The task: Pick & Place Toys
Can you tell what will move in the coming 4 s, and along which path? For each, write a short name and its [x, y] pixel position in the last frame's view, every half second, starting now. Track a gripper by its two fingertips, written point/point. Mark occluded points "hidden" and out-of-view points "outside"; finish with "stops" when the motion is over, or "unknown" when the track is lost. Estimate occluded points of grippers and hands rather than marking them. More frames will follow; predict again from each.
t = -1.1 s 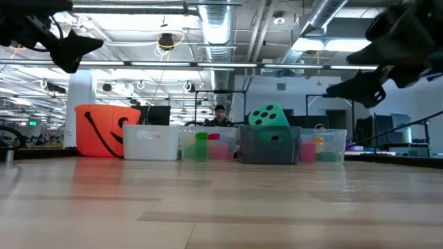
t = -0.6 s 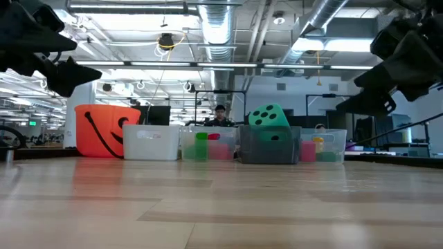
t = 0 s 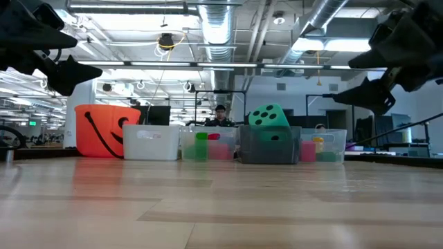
robot's right gripper: [349, 67]/[334, 100] [347, 52]/[331, 89] stops

